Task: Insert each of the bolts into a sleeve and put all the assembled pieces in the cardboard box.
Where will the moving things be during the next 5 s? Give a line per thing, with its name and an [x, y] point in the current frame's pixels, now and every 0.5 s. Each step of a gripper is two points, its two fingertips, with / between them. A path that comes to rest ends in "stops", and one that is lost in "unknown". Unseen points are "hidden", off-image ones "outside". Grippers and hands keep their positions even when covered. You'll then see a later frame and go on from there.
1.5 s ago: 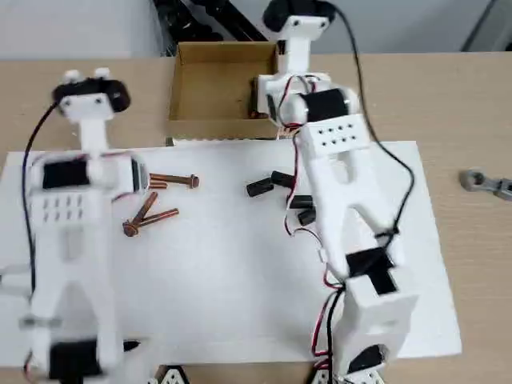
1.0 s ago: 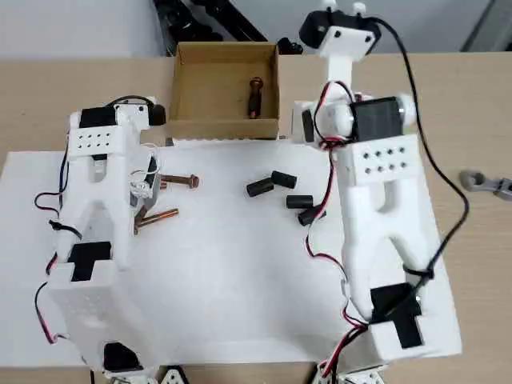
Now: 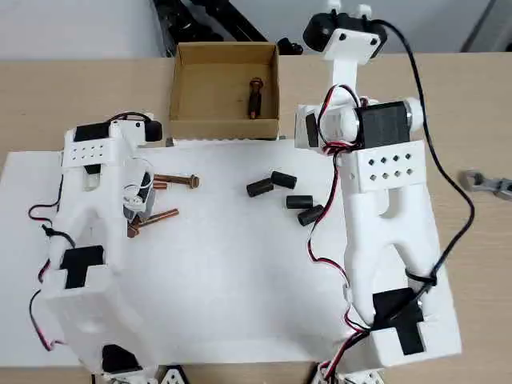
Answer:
copper flange bolt: [142, 213] [142, 210] [143, 207] [139, 186] [183, 220] [195, 234] stops
left gripper: [128, 211]/[145, 221] [130, 208]/[143, 218] [132, 206]/[142, 214] [127, 185]/[132, 200] [174, 213]/[172, 225] [190, 226]/[186, 239] [182, 212]/[192, 226] [173, 198]/[197, 212] [180, 203]/[209, 200] [180, 236]/[206, 229] [180, 244]/[204, 234]

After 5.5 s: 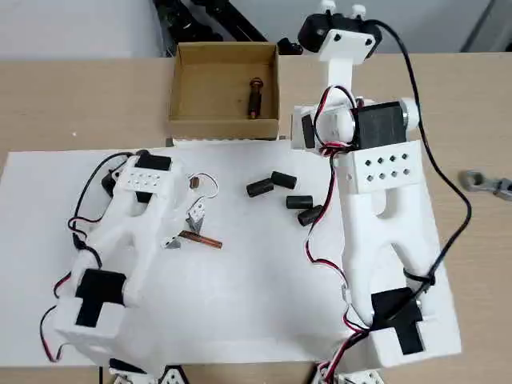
copper flange bolt: [195, 237] [193, 238] [177, 208] [171, 170] [152, 154] [143, 162] [140, 166] stops
black cylindrical sleeve: [260, 187] [260, 187] [259, 187] [259, 187] [259, 187] [259, 187] [259, 187] [260, 188] [263, 191] [266, 183] [274, 161]
left gripper: [178, 246]/[198, 234] [184, 237]/[195, 230] [170, 206]/[182, 201] [164, 166]/[178, 165] [143, 146]/[160, 144] [134, 154]/[152, 152] [130, 158]/[149, 157] stops
right gripper: [296, 131]/[318, 129] [296, 131]/[318, 129] [296, 131]/[318, 129] [291, 154]/[313, 156] [265, 170]/[289, 175] [241, 171]/[268, 181] [239, 178]/[267, 188] [239, 183]/[269, 192] [245, 186]/[271, 193] [254, 180]/[274, 185] [262, 162]/[283, 164]

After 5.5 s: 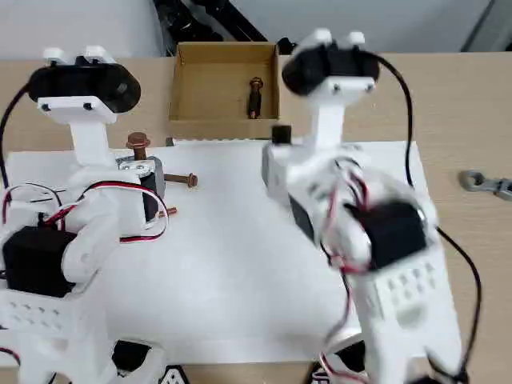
copper flange bolt: [143, 167] [144, 136] [222, 105] [246, 105] [252, 110] [252, 114] [252, 114] [251, 118] [267, 126] [268, 144] [265, 158]
black cylindrical sleeve: [282, 140] [295, 174] [271, 170] [269, 168] [269, 166] [269, 166] [269, 166] [268, 167] [270, 166] [270, 167] [266, 165]
left gripper: [133, 159]/[151, 158] [134, 127]/[153, 126] [212, 91]/[233, 90] [238, 92]/[259, 90] [244, 100]/[268, 97] [244, 104]/[268, 102] [244, 104]/[267, 102] [243, 108]/[266, 105] [259, 114]/[281, 115] [261, 130]/[284, 132] [246, 129]/[280, 134]
right gripper: [270, 145]/[291, 142] [282, 178]/[305, 170] [258, 173]/[282, 164] [257, 170]/[280, 161] [257, 169]/[279, 159] [257, 169]/[279, 159] [257, 169]/[279, 159] [256, 170]/[278, 160] [258, 169]/[281, 159] [260, 168]/[283, 157] [256, 165]/[278, 157]

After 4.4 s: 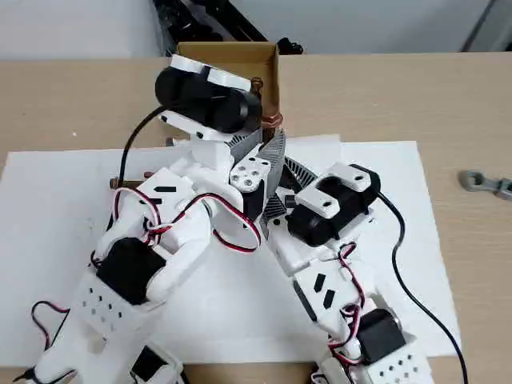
copper flange bolt: [269, 141] [265, 159] [264, 151] [248, 103] [241, 96] [257, 103] [256, 120] [256, 127] [256, 135] stops
black cylindrical sleeve: [271, 166] [266, 167] [265, 156] [249, 107] [242, 102] [258, 112] [258, 129] [258, 138] [258, 148] stops
left gripper: [262, 130]/[282, 130] [257, 132]/[289, 136] [205, 119]/[245, 124] [137, 143]/[160, 145] [120, 161]/[137, 163] [121, 175]/[138, 177] [131, 192]/[147, 194] [131, 193]/[147, 195] [131, 192]/[147, 195] [131, 191]/[147, 193] [130, 188]/[146, 190]
right gripper: [261, 167]/[284, 157] [257, 169]/[279, 160] [252, 152]/[274, 143] [238, 104]/[259, 98] [232, 100]/[252, 94] [248, 109]/[268, 105] [247, 124]/[268, 120] [245, 122]/[270, 117] [253, 124]/[280, 120] [294, 142]/[326, 138] [318, 165]/[354, 163]

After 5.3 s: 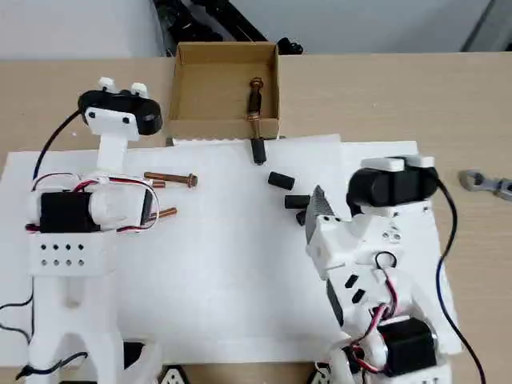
copper flange bolt: [138, 184] [138, 184] [138, 184] [138, 184] [138, 181] [138, 178] [138, 180] [137, 182] [133, 172] [126, 156] [113, 158]
left gripper: [130, 186]/[146, 186] [117, 186]/[133, 185] [120, 182]/[134, 177] [121, 184]/[133, 176] [120, 195]/[131, 185] [120, 194]/[132, 181] [126, 192]/[136, 179] [133, 192]/[142, 178] [128, 179]/[138, 168] [122, 162]/[133, 153] [107, 159]/[120, 152]
right gripper: [318, 186]/[354, 184] [303, 194]/[333, 199] [302, 196]/[331, 200] [302, 197]/[330, 201] [302, 197]/[330, 201] [301, 198]/[329, 201] [301, 202]/[324, 203] [301, 205]/[319, 206] [300, 196]/[319, 197] [298, 178]/[318, 181] [289, 181]/[308, 176]

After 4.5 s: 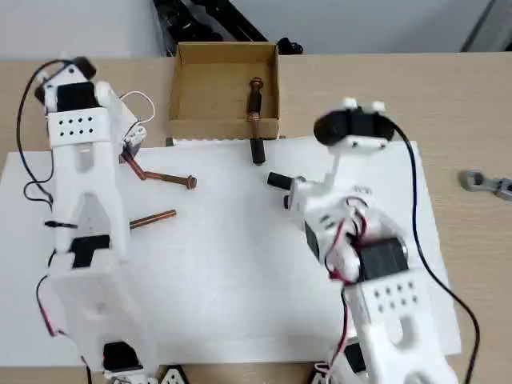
copper flange bolt: [126, 156] [113, 158] [100, 159] [84, 163] [76, 166] [75, 166] [75, 166] [75, 166] [75, 166] [75, 166] [80, 167]
black cylindrical sleeve: [280, 181] [280, 181] [280, 181] [280, 181] hidden hidden hidden hidden hidden hidden [294, 113]
left gripper: [122, 162]/[133, 153] [107, 159]/[120, 152] [91, 157]/[108, 152] [75, 160]/[94, 156] [66, 164]/[87, 160] [66, 164]/[86, 160] [66, 164]/[86, 160] [66, 164]/[86, 160] [66, 164]/[86, 160] [66, 164]/[86, 160] [71, 165]/[91, 161]
right gripper: [298, 178]/[318, 181] [289, 181]/[308, 176] [281, 183]/[299, 172] [274, 185]/[290, 170] [271, 188]/[287, 172] [271, 190]/[285, 172] [272, 190]/[284, 173] [275, 188]/[285, 173] [269, 178]/[282, 166] [262, 166]/[278, 158] [277, 134]/[295, 128]

